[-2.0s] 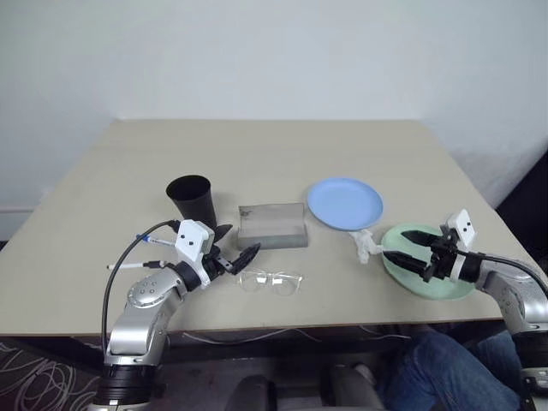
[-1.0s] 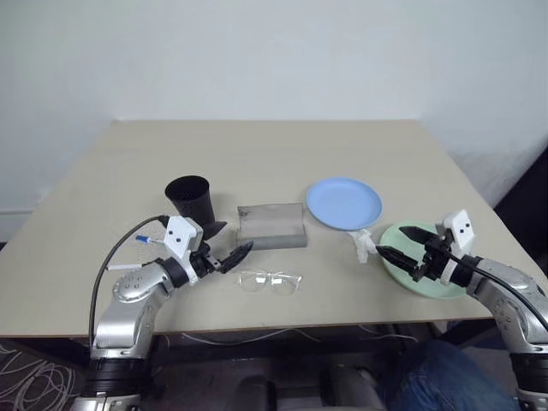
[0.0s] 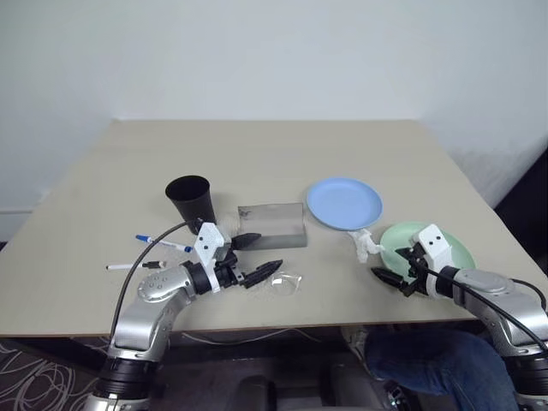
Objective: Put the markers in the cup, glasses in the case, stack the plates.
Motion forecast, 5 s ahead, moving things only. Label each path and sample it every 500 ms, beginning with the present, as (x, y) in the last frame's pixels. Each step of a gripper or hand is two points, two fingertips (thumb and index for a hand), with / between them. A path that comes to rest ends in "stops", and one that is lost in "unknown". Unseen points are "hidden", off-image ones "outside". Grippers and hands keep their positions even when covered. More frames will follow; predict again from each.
green plate: (428, 260) (428, 260) (429, 245) (425, 234) (432, 225) (432, 200) (365, 182) (347, 194) (344, 201) stops
left gripper: (283, 261)/(261, 235) (286, 260)/(263, 234) (287, 259)/(264, 233) (287, 258)/(265, 232) (287, 256)/(265, 230) (289, 253)/(265, 226) (290, 250)/(268, 223) (289, 249)/(267, 223) (291, 249)/(268, 222) stops
right gripper: (371, 269)/(395, 250) (368, 268)/(391, 255) (380, 262)/(393, 253) (387, 254)/(393, 248) (392, 241)/(397, 236) (395, 219)/(399, 215) (345, 205)/(351, 199) (335, 200)/(343, 189) (349, 209)/(362, 194) (368, 238)/(385, 219) (355, 249)/(374, 231)

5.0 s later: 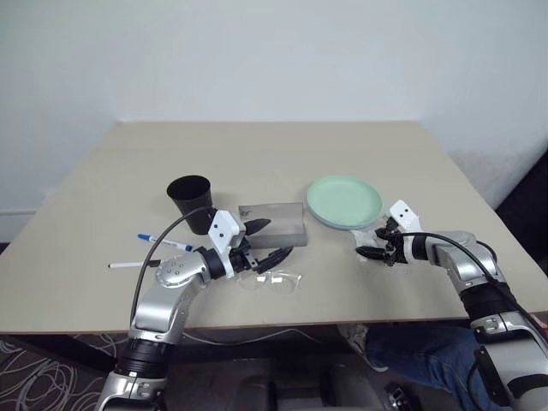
crumpled white tissue: (367, 245) (360, 241) (349, 193) (343, 205) stops
left gripper: (294, 247)/(271, 220) (294, 247)/(271, 220) (295, 247)/(272, 221) (294, 248)/(271, 223) (284, 247)/(267, 216) (272, 279)/(271, 245) (269, 277)/(274, 244) (271, 279)/(276, 255) (275, 277)/(277, 267) (274, 273)/(276, 268) (283, 252)/(283, 247)
right gripper: (355, 249)/(374, 231) (361, 240)/(370, 235) (350, 192)/(358, 187) (337, 199)/(355, 187) (331, 238)/(342, 217) (326, 249)/(337, 228) stops
human hand: (534, 316)/(543, 331) (538, 317)/(545, 331) outside (534, 317)/(540, 334) (537, 316)/(542, 334) (536, 332)/(540, 320) (533, 334)/(538, 315) stops

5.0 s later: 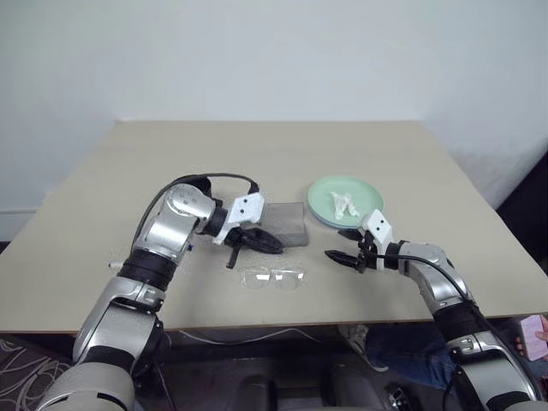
clear glasses: (272, 277) (272, 277) (272, 277) (272, 277) (273, 278) (274, 279) (278, 251) (274, 216) (274, 225) (273, 233) (270, 249)
gray glasses case: (272, 226) (272, 226) (272, 226) (272, 226) (272, 226) (272, 226) (272, 226) (272, 226) (272, 227) (272, 228) (270, 243)
left gripper: (283, 252)/(283, 247) (279, 260)/(282, 247) (275, 272)/(279, 259) (275, 278)/(278, 267) (275, 275)/(276, 269) (274, 274)/(275, 270) (277, 247)/(278, 242) (274, 212)/(275, 209) (272, 224)/(274, 220) (271, 234)/(273, 229) (269, 250)/(270, 246)
right gripper: (325, 252)/(337, 231) (325, 250)/(337, 230) (324, 249)/(337, 229) (322, 252)/(335, 232) (318, 264)/(327, 242) (319, 263)/(329, 241) (319, 265)/(328, 242) (313, 266)/(323, 244) stops

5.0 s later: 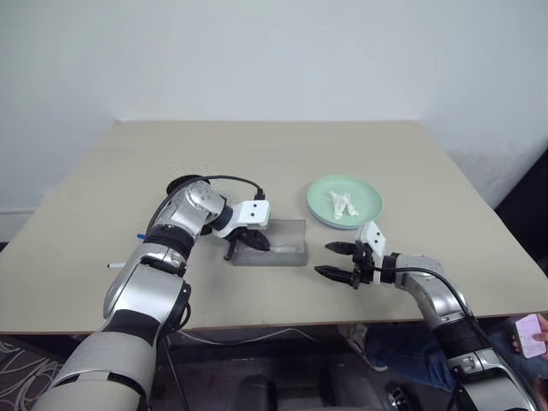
gray glasses case: (270, 243) (270, 243) (270, 247) (270, 251) stops
left gripper: (269, 250)/(270, 246) (273, 251)/(277, 238) (275, 246)/(277, 235) (270, 250)/(271, 243) (264, 254)/(265, 251) (225, 265)/(226, 262) (155, 279)/(158, 242) (140, 278)/(147, 247) (144, 283)/(150, 254) (142, 273)/(145, 268) (149, 274)/(152, 269)

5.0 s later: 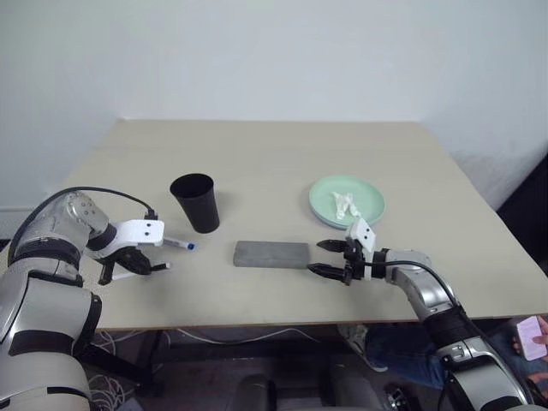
black-capped marker: (141, 271) (223, 246) (213, 158) (188, 147) (193, 160) (193, 176) (194, 195) (194, 205) stops
left gripper: (149, 274)/(152, 269) (229, 247)/(230, 241) (218, 156)/(215, 152) (193, 146)/(186, 141) (198, 158)/(191, 154) (196, 159)/(186, 149) (194, 158)/(182, 140) (176, 198)/(170, 176) (169, 240)/(170, 219) (164, 266)/(167, 235) (174, 264)/(174, 234)
human hand: (533, 339)/(538, 318) (531, 337)/(536, 316) (531, 337)/(535, 315) (531, 337)/(536, 316) (531, 337)/(536, 316) (531, 336)/(536, 316) (533, 338)/(536, 316) (533, 336)/(534, 315) (535, 329)/(536, 316) (537, 326)/(537, 317) (535, 331)/(535, 315)

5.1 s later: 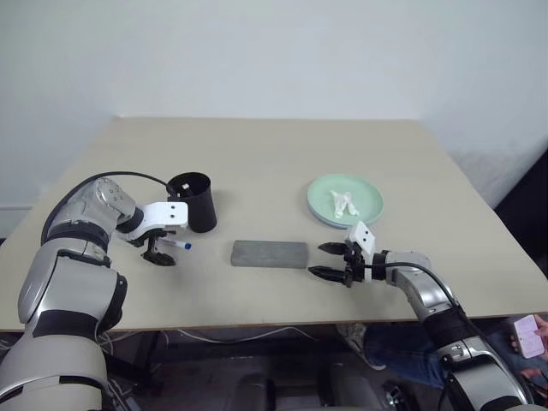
blue-capped marker: (164, 242) (156, 251) (149, 265) (149, 265) (223, 208) (209, 180) (189, 155) (184, 151) (190, 159) (196, 171) (201, 205)
left gripper: (176, 264)/(176, 234) (171, 264)/(173, 252) (167, 265)/(169, 258) (170, 263)/(170, 256) (236, 201)/(235, 195) (217, 168)/(213, 162) (192, 140)/(185, 135) (185, 135)/(177, 132) (190, 145)/(182, 141) (198, 151)/(187, 147) (207, 156)/(188, 147)
right gripper: (307, 269)/(318, 247) (308, 267)/(319, 246) (307, 267)/(318, 246) (307, 268)/(318, 246) (308, 268)/(319, 247) (307, 267)/(317, 246) (305, 267)/(315, 245) (305, 261)/(313, 238) (304, 251)/(313, 228) (303, 242)/(314, 221) (303, 241)/(314, 219)
human hand: (535, 331)/(535, 315) (531, 322)/(524, 316) (534, 329)/(525, 316) (534, 331)/(526, 316) (532, 329)/(521, 315) (533, 330)/(522, 316) (535, 331)/(523, 316) (536, 323)/(525, 316) (535, 317)/(528, 315) stops

